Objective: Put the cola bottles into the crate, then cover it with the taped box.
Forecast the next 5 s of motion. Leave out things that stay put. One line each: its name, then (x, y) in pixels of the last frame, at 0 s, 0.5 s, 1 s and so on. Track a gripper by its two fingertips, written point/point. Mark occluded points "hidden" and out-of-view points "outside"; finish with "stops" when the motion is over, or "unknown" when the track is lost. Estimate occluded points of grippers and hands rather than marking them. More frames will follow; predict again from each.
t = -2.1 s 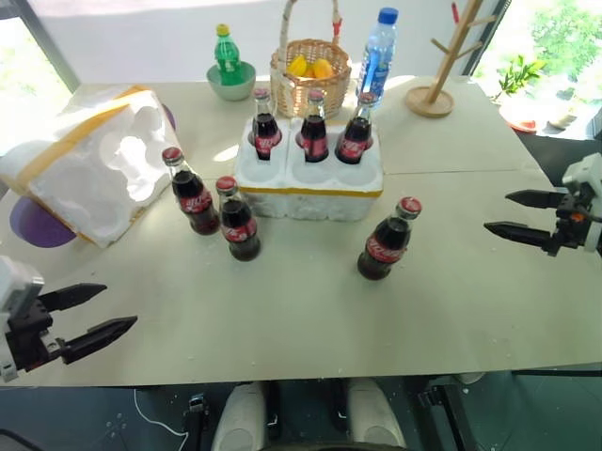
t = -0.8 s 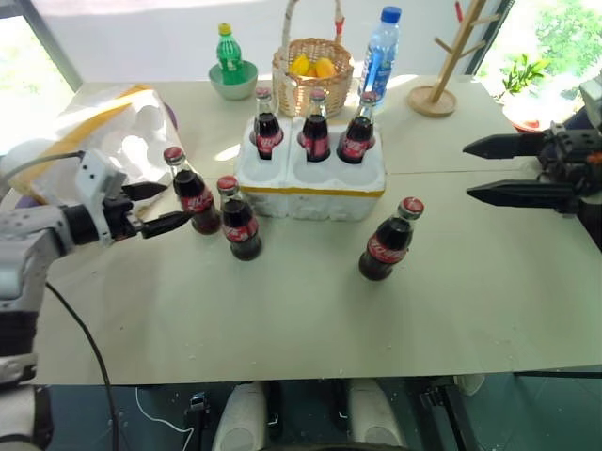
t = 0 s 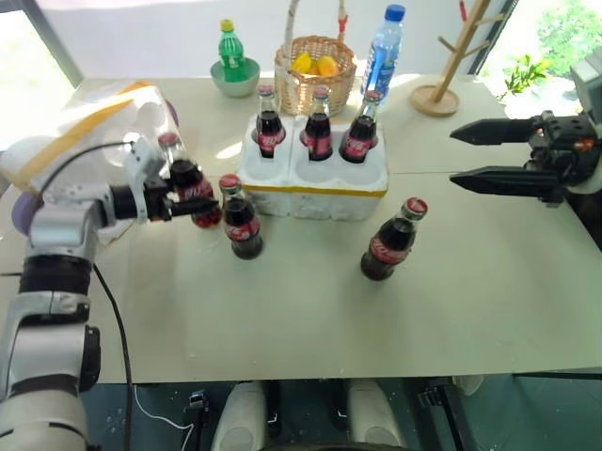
glass cola bottle: (192, 184) (255, 86) (299, 115) (310, 142) (320, 162) stops
glass cola bottle: (242, 222) (242, 222) (242, 222) (242, 222) (242, 222) (242, 222) (242, 222) (242, 170) (232, 109) (250, 112) (274, 156)
left gripper: (196, 179)/(219, 202) (271, 93)/(288, 116) (311, 120)/(327, 142) (312, 137)/(326, 163) (284, 141)/(297, 172) (254, 179)/(264, 215) (225, 217)/(231, 257) (237, 168)/(250, 200) (242, 110)/(260, 134) (262, 112)/(277, 135) (277, 152)/(287, 184)
right gripper: (450, 135)/(449, 179) (460, 144)/(454, 185) (487, 145)/(473, 187) (493, 134)/(474, 175) (481, 139)/(464, 177) (471, 149)/(458, 188) (461, 159)/(451, 198) (463, 156)/(452, 195) (466, 153)/(453, 191) (466, 154)/(451, 190) (462, 165)/(444, 198)

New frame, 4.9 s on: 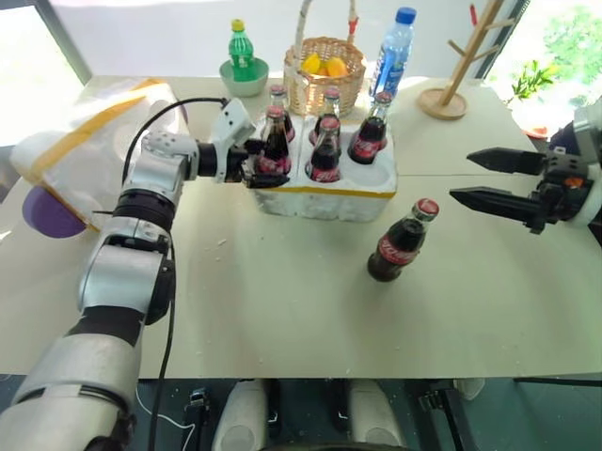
glass cola bottle: (396, 243) (396, 243) (396, 243) (408, 193) (414, 132) (369, 164) stops
white foam box with yellow tape: (96, 163) (96, 163) (96, 163) (96, 163) (96, 163) (96, 163) (96, 163) (96, 163) (100, 161) (107, 158) (146, 14)
left gripper: (280, 148)/(291, 179) (266, 168)/(273, 205) (251, 188)/(256, 230) (253, 190)/(258, 234) (259, 189)/(264, 233) (259, 182)/(267, 226) (141, 191)/(153, 230) (24, 200)/(39, 234) (25, 201)/(46, 228) (55, 207)/(67, 224) (102, 62)/(117, 75)
right gripper: (466, 157)/(449, 192) (447, 196)/(425, 225) (428, 235)/(402, 258) (418, 191)/(389, 215) (405, 128)/(378, 153) (362, 157)/(340, 178) (378, 145)/(364, 176) (394, 134)/(387, 175) (402, 136)/(394, 180) (409, 144)/(401, 188) (448, 153)/(433, 192)

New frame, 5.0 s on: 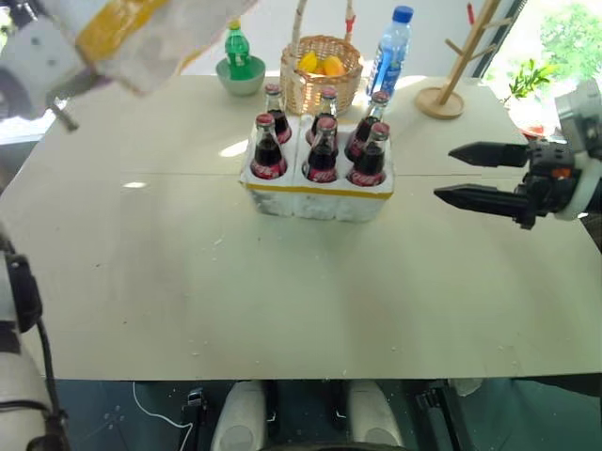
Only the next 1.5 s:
white foam box with yellow tape: (146, 14) (321, 64) (318, 119) (318, 130)
left gripper: (102, 62)/(117, 75) (229, 54)/(230, 72) (225, 87)/(224, 124) (165, 139)/(185, 178)
right gripper: (448, 153)/(433, 192) (456, 161)/(437, 195) (460, 158)/(439, 191) (458, 166)/(439, 198)

